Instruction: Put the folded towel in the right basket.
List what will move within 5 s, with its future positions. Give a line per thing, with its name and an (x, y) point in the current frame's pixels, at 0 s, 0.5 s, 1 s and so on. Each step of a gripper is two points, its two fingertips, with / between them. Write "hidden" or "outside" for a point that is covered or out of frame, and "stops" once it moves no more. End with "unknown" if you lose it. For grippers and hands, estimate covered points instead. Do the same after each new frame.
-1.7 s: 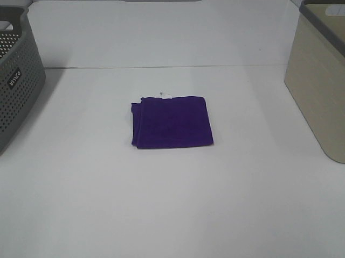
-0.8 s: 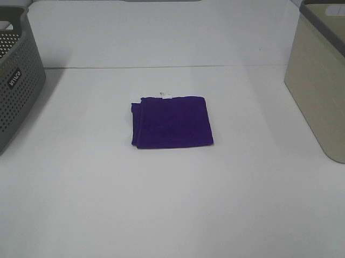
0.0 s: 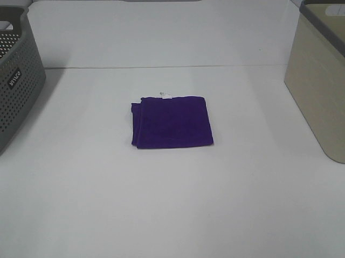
black robot gripper: outside outside outside outside outside outside (312, 58)/(344, 85) (228, 63)/(272, 82) (198, 89)/(236, 101) (198, 105)/(234, 114) (199, 110)/(233, 119)

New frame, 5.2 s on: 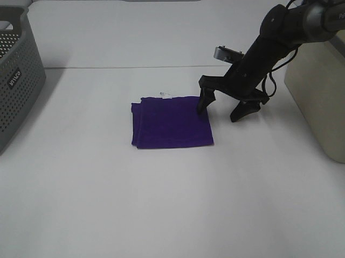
folded purple towel: (172, 123) (165, 123) (153, 125) (143, 125) (148, 133) (173, 103) (199, 30) (288, 6) (341, 30) hidden hidden
black robot gripper: (199, 112)/(233, 121) (180, 115)/(210, 121) (163, 120)/(185, 124) (164, 127)/(171, 126) (172, 134)/(176, 133) (172, 83)/(177, 81) outside outside outside outside outside

